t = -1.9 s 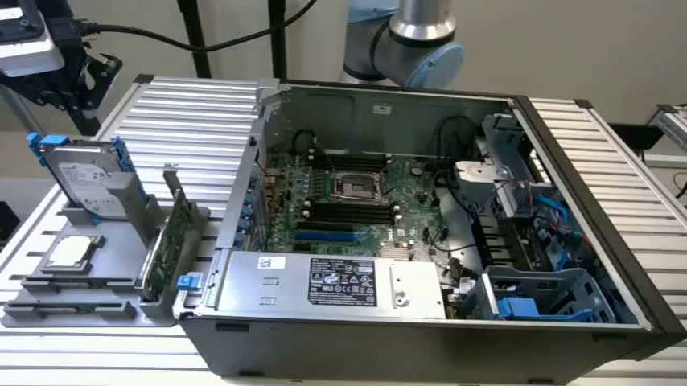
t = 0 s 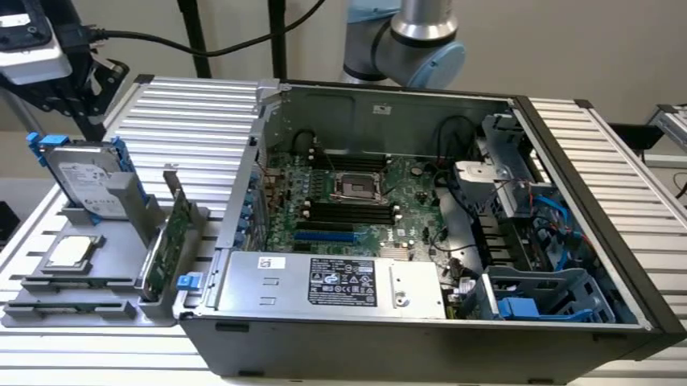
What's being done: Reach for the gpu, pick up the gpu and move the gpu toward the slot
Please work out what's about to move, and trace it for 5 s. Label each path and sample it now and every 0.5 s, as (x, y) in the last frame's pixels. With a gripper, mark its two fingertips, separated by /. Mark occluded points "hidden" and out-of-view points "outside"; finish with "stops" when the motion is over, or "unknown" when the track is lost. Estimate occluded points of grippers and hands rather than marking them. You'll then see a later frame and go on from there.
black two-finger gripper: (92, 142)/(100, 139) (99, 149)/(106, 147) (101, 161)/(109, 159) (110, 172)/(118, 170) (123, 182)/(131, 180) (127, 185)/(135, 183) (131, 188)/(138, 185) (131, 190)/(139, 187) (130, 191)/(138, 189) (126, 191)/(142, 189) (120, 190)/(146, 190)

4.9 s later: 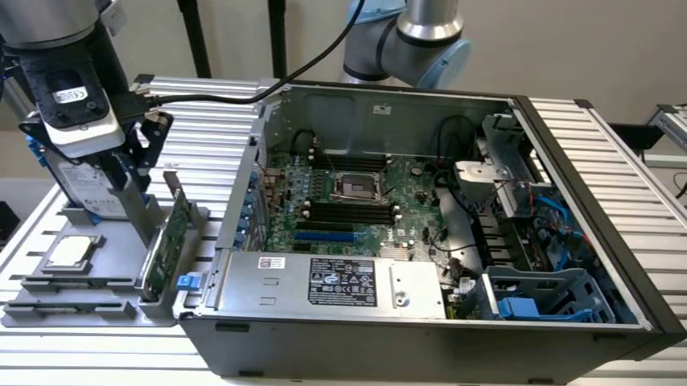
black two-finger gripper: (120, 190)/(145, 190) (117, 189)/(148, 190) (116, 191)/(149, 192) (116, 194)/(149, 195) (119, 200)/(151, 201) (121, 206)/(153, 207) (124, 212)/(156, 213) (126, 219)/(159, 219) (129, 225)/(161, 225) (132, 231)/(164, 231) (134, 236)/(166, 236)

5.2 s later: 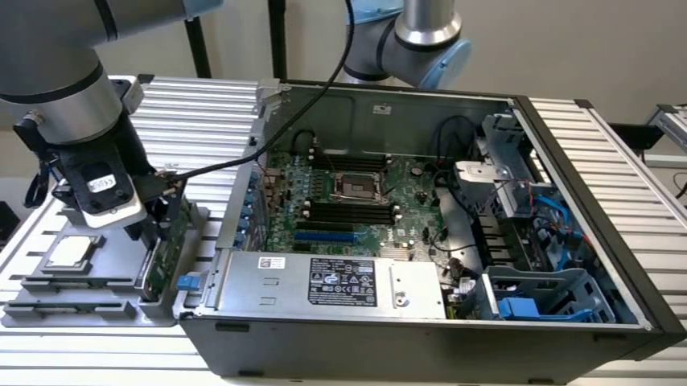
black two-finger gripper: (135, 237)/(167, 237) (138, 242)/(171, 241) (141, 244)/(173, 244) (143, 246)/(174, 246) (143, 246)/(174, 246) (144, 246)/(175, 246) (148, 246)/(171, 246) stops

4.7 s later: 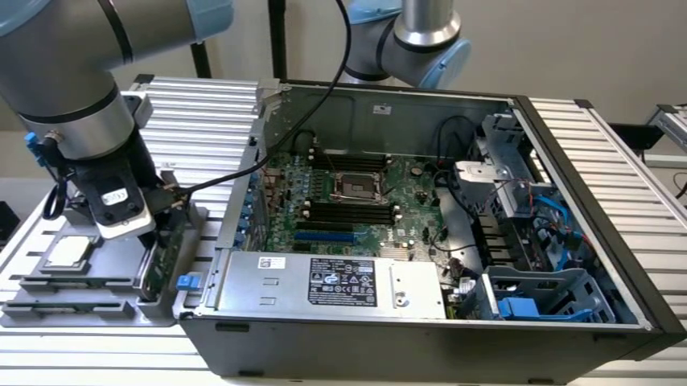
green graphics card: (164, 243) (163, 242) (162, 239) (159, 234) (155, 228) (152, 219) (151, 211) (154, 202) (159, 191) (170, 177) (183, 163)
black two-finger gripper: (150, 247)/(167, 246) (150, 246)/(167, 245) (148, 244)/(165, 243) (145, 237)/(162, 236) (141, 228)/(159, 227) (140, 216)/(157, 215) (141, 204)/(158, 203) (144, 191)/(162, 190) (148, 177)/(166, 177) (159, 158)/(178, 159) (173, 141)/(194, 142)

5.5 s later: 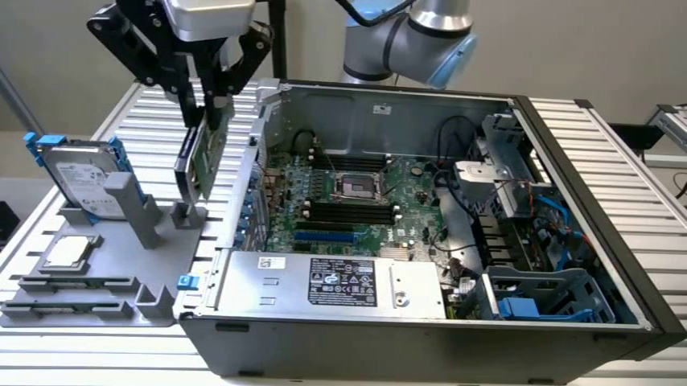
green graphics card: (202, 151) (225, 149) (249, 147) (273, 146) (297, 145) (321, 144) (340, 143) (356, 143) (374, 146) (379, 147) (382, 148)
black two-finger gripper: (193, 128)/(214, 129) (218, 126)/(238, 127) (242, 124)/(263, 125) (266, 124)/(286, 125) (290, 124)/(310, 125) (314, 124)/(333, 125) (333, 124)/(352, 125) (350, 125)/(368, 126) (366, 127)/(384, 128) (371, 127)/(390, 129) (375, 128)/(393, 130)

